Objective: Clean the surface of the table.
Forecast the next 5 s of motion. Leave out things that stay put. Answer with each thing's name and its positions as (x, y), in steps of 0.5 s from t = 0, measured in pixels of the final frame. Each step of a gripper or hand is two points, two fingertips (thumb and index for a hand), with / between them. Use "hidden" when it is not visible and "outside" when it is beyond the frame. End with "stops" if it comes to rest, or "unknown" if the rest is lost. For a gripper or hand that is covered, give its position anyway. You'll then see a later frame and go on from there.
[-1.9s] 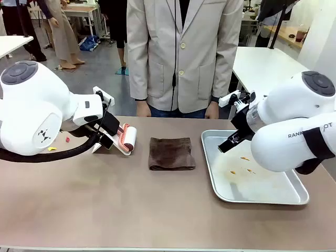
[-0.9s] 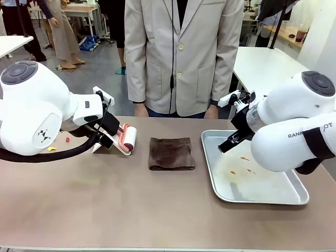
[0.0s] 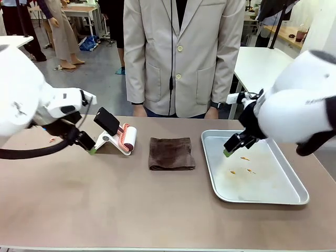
hand on the left: (146, 121)/(142, 127) (145, 121)/(141, 127) (145, 120)/(141, 126) (149, 119)/(145, 124) (152, 118)/(148, 123) (143, 119)/(139, 125) (146, 121)/(142, 127) stops
hand on the right: (205, 123)/(209, 129) (206, 123)/(210, 129) (208, 123)/(212, 129) (211, 122)/(215, 128) (216, 122)/(219, 128) (209, 122)/(213, 128) stops
robot's left gripper: (94, 154)/(76, 144) (63, 123)/(46, 126) outside outside outside outside outside (40, 83)/(28, 97) (103, 94)/(86, 101) (107, 101)/(90, 108) (107, 102)/(88, 110)
robot's right gripper: (245, 147)/(225, 154) (262, 133)/(246, 124) (310, 113)/(312, 89) outside outside outside outside (285, 108)/(269, 94) (234, 118)/(211, 112) (217, 134)/(192, 125) (219, 132)/(194, 123)

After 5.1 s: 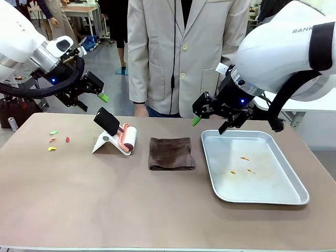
robot's left gripper: (107, 102)/(88, 110) (106, 108)/(88, 116) (104, 112)/(86, 122) (111, 110)/(95, 122) (113, 111)/(97, 123) (113, 114)/(97, 126) (112, 117)/(96, 128) (112, 120)/(100, 128) (111, 122)/(103, 127) (109, 123)/(106, 125) (109, 123)/(106, 125)
robot's right gripper: (218, 133)/(193, 123) (215, 136)/(190, 128) (203, 136)/(179, 129) (195, 142)/(172, 136) (196, 150)/(173, 146) (194, 149)/(172, 146) (194, 150)/(172, 146) (191, 152)/(175, 150) (183, 155)/(182, 155) stops

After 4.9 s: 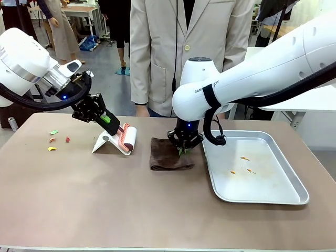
pink lint roller with black handle: (117, 130) (118, 121) (116, 106) (80, 103) (38, 108) (6, 122) (4, 125) stops
brown folded cloth: (171, 154) (170, 153) (182, 148) (198, 144) (233, 133) (290, 122) (320, 131) (324, 138) stops
hand on the right: (212, 124)/(216, 130) (212, 124)/(216, 130) (212, 124)/(216, 130) (212, 125)/(216, 131) (213, 125)/(217, 131) (214, 126)/(217, 131) (214, 126)/(217, 132) (213, 126)/(217, 132) (213, 125)/(217, 131) (212, 119)/(215, 125) (212, 99)/(216, 110)
robot's left gripper: (109, 123)/(106, 125) (109, 114)/(105, 117) (103, 101)/(102, 102) (69, 95)/(68, 100) (9, 101)/(11, 107) outside outside outside stops
robot's right gripper: (182, 155)/(181, 154) (181, 148)/(179, 148) (185, 136)/(183, 135) (191, 124)/(190, 122) (235, 119)/(235, 117) (307, 104)/(308, 101) outside outside stops

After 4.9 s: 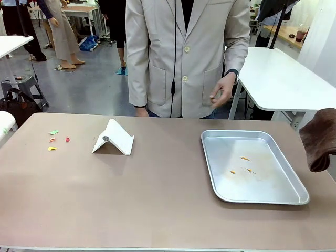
brown folded cloth: (324, 138) (324, 138) (322, 137) (317, 137) (303, 139) (288, 140) (279, 150) (270, 158) (262, 161) (253, 163) (243, 162)
hand on the left: (148, 124)/(144, 130) (148, 123)/(144, 129) (148, 123)/(144, 129) (148, 123)/(144, 129) (148, 123)/(144, 129) (148, 123)/(144, 129) (147, 123)/(143, 129) (145, 124)/(140, 129) (140, 124)/(136, 130) (137, 125)/(133, 131) (135, 126)/(131, 132)
hand on the right: (211, 97)/(213, 107) (217, 108)/(231, 123) (217, 107)/(231, 123) (216, 107)/(231, 123) (216, 107)/(231, 123) (216, 107)/(231, 123) (215, 107)/(230, 123) (212, 106)/(225, 121) (206, 104)/(216, 119) (203, 106)/(210, 119) (202, 114)/(208, 124)
robot's right gripper: outside outside outside (323, 128)/(324, 126) (304, 127)/(303, 126) (293, 133)/(291, 133) (283, 143)/(281, 143) (267, 150)/(265, 150) (254, 155)/(252, 155) (238, 158)/(236, 157) (225, 156)/(223, 156)

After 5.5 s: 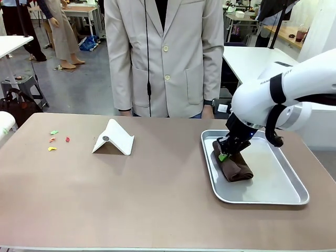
brown folded cloth: (233, 162) (236, 163) (244, 162) (258, 160) (265, 160) (266, 159) (252, 151) (259, 138) (275, 133) (285, 134) (294, 136)
hand on the left: (133, 127)/(129, 132) (141, 122)/(137, 128) (148, 120)/(144, 126) (153, 121)/(148, 127) (154, 122)/(149, 128) (154, 123)/(149, 129) (153, 124)/(148, 129) stops
hand on the right: (202, 122)/(206, 128) (205, 123)/(209, 128) (209, 123)/(213, 129) (214, 124)/(217, 130) (214, 125)/(217, 131) (213, 125)/(217, 131) (213, 125)/(216, 131) stops
robot's right gripper: (222, 159)/(221, 159) (229, 163)/(228, 163) (239, 162)/(237, 162) (254, 161)/(252, 161) (263, 161)/(262, 161) (261, 158)/(259, 158) (251, 144)/(250, 144) (258, 126)/(259, 125) (301, 120)/(302, 118) (304, 124)/(305, 122) (304, 124)/(305, 122)

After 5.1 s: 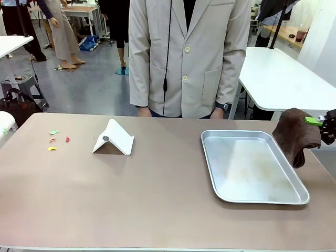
pink lint roller with black handle: (4, 124) (4, 124) (4, 125) (4, 131) (5, 138) (9, 140) (12, 143) (15, 146) (18, 146) (24, 145) (28, 144)
robot's left gripper: outside outside outside outside outside outside outside outside outside (4, 141)/(2, 145) (17, 140)/(14, 144)

